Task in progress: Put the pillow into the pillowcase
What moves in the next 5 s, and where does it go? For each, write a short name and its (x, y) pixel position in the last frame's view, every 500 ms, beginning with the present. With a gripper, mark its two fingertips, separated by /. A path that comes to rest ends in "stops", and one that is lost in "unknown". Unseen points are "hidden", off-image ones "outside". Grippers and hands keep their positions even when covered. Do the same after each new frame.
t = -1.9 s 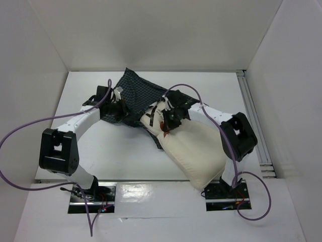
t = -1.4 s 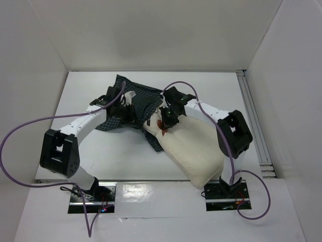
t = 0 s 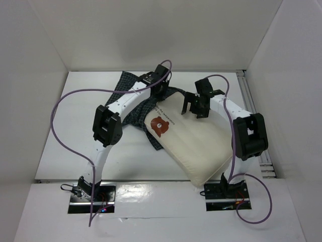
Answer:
cream pillow with bear print: (191, 137) (191, 137) (191, 137) (186, 135) (181, 133) (175, 137) (149, 150) (142, 155) (142, 155) (142, 153) (141, 152)
dark checked pillowcase: (142, 104) (143, 104) (144, 104) (141, 105) (137, 108) (129, 113) (103, 117) (98, 119) (98, 119) (98, 117) (99, 116)
robot's left gripper: (157, 97)/(163, 98) (164, 100)/(164, 100) (171, 96)/(171, 96) (171, 103)/(171, 103) (165, 97)/(165, 97) (159, 97)/(159, 97) (148, 121)/(157, 121) (127, 118)/(141, 115) (134, 119)/(134, 119) (133, 116)/(133, 116) (130, 114)/(130, 114)
robot's right gripper: (182, 113)/(197, 117) (188, 114)/(188, 114) (184, 112)/(194, 113) (177, 106)/(177, 106) (171, 103)/(171, 103) (187, 104)/(196, 108) (166, 127)/(174, 130) (161, 116)/(174, 117) (151, 109)/(163, 108) (144, 119)/(147, 118) (153, 124)/(153, 124)

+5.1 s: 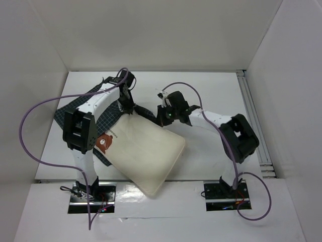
cream pillow with bear print: (141, 151) (142, 141) (151, 137) (153, 137) (155, 136) (163, 132) stops
dark checked pillowcase: (100, 115) (116, 105) (134, 97) (138, 96) (138, 95) (143, 94) stops
robot's left gripper: (130, 113)/(130, 113) (140, 99)/(140, 99) (156, 105)/(166, 102) (98, 112)/(105, 105) (105, 134)/(112, 125) (118, 135)/(127, 128) (124, 134)/(133, 128) (122, 133)/(130, 126) (120, 135)/(128, 126) (127, 130)/(131, 127) (134, 130)/(134, 130)
robot's right gripper: (155, 125)/(155, 125) (169, 129)/(169, 129) (179, 122)/(194, 121) (126, 124)/(141, 115) (125, 123)/(125, 123) (137, 114)/(137, 114) (136, 116)/(136, 116) (137, 115)/(137, 115) (137, 115)/(137, 115) (137, 116)/(137, 116) (135, 113)/(135, 113)

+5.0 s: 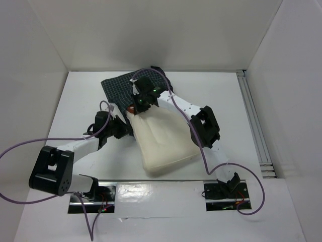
cream pillow with bear print: (162, 131) (166, 116) (163, 125) (154, 130) (127, 132) (127, 131) (129, 125) (139, 119) (150, 118) (152, 119) (162, 122)
dark checked pillowcase: (141, 94) (142, 95) (143, 97) (147, 98) (139, 100) (139, 100) (140, 97) (154, 96) (171, 100) stops
robot's left gripper: (134, 130)/(134, 130) (145, 127)/(145, 127) (122, 131)/(132, 126) (131, 116)/(143, 113) (136, 121)/(152, 122) (136, 126)/(149, 129) (142, 122)/(142, 122) (151, 107)/(151, 107) (153, 112)/(168, 109) (95, 107)/(109, 98) (101, 115)/(114, 107)
robot's right gripper: (135, 113)/(135, 113) (146, 89)/(146, 89) (141, 108)/(153, 107) (183, 124)/(188, 125) (161, 119)/(173, 120) (155, 126)/(166, 126) (157, 131)/(157, 131) (159, 131)/(159, 131) (172, 135)/(184, 134) (134, 121)/(149, 117) (163, 129)/(163, 129)

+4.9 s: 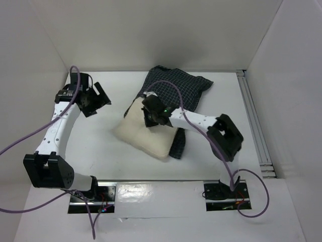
cream pillow with bear print: (154, 120) (182, 125) (181, 124) (182, 123) (182, 124) (173, 113) (166, 96) (155, 115) (155, 116) (141, 118) (132, 120)
dark checked pillowcase: (170, 101) (176, 100) (176, 100) (175, 102) (175, 103) (163, 101) (153, 100) (146, 109) (147, 109) (139, 111) (134, 112)
robot's left gripper: (97, 112)/(110, 103) (116, 120)/(130, 114) (126, 134)/(139, 130) (143, 134)/(155, 132) (157, 134)/(157, 134) (156, 132)/(156, 132) (157, 121)/(157, 121) (137, 129)/(146, 131) (146, 122)/(160, 122) (141, 127)/(157, 128) (141, 130)/(157, 133)
robot's right gripper: (147, 124)/(147, 124) (169, 125)/(185, 123) (165, 124)/(165, 124) (170, 119)/(170, 119) (169, 120)/(169, 120) (160, 108)/(160, 108) (159, 86)/(159, 86) (148, 112)/(162, 109) (185, 115)/(191, 117) (165, 125)/(177, 126) (170, 127)/(183, 128)

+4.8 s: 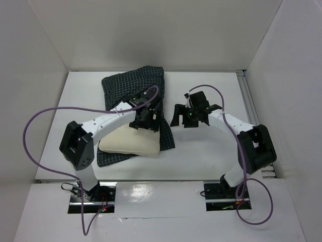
cream pillow with bear print: (132, 120) (133, 119) (133, 115) (145, 107) (159, 108) (162, 110) (163, 110) (173, 114) (178, 116) (178, 117) (177, 114)
dark checked pillowcase: (134, 112) (134, 112) (135, 110) (151, 108) (164, 107) (166, 109) (166, 109) (174, 113) (179, 115) (178, 118) (176, 118)
robot's left gripper: (138, 128)/(154, 131) (149, 132)/(149, 132) (146, 123)/(146, 123) (150, 113)/(150, 113) (164, 116)/(168, 116) (130, 114)/(141, 111) (98, 125)/(108, 118) (125, 137)/(134, 133) (131, 145)/(141, 142) (144, 150)/(154, 148) (155, 147)/(155, 147)
robot's right gripper: (171, 125)/(184, 126) (166, 131)/(179, 132) (163, 128)/(163, 128) (166, 128)/(166, 128) (183, 136)/(183, 136) (163, 118)/(180, 116) (138, 121)/(141, 120) (166, 132)/(166, 132) (156, 138)/(170, 134) (168, 128)/(168, 128) (169, 129)/(169, 129)

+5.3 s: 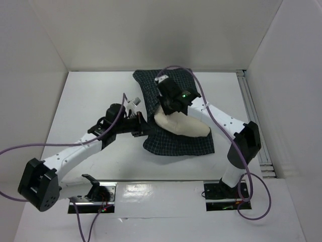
cream pillow with bear print: (175, 107) (145, 105) (145, 107) (145, 107) (143, 104) (139, 94) (140, 94) (138, 95) (134, 94) (134, 90) (134, 91)
dark checked pillowcase: (174, 113) (140, 110) (142, 112) (142, 112) (140, 109) (131, 101) (134, 102) (133, 103) (134, 102) (129, 101) (128, 102)
robot's left gripper: (157, 133)/(157, 133) (154, 141)/(154, 141) (141, 128)/(154, 128) (163, 117)/(177, 124) (168, 119)/(168, 119) (150, 87)/(150, 87) (153, 85)/(153, 85) (153, 91)/(153, 91) (146, 90)/(146, 90) (146, 82)/(146, 82) (145, 83)/(145, 83)
robot's right gripper: (167, 109)/(167, 109) (161, 111)/(161, 111) (171, 121)/(186, 119) (200, 118)/(214, 127) (199, 121)/(212, 129) (165, 111)/(173, 114) (153, 103)/(162, 107) (156, 100)/(156, 100) (163, 104)/(163, 104) (146, 98)/(151, 99) (147, 92)/(147, 92)

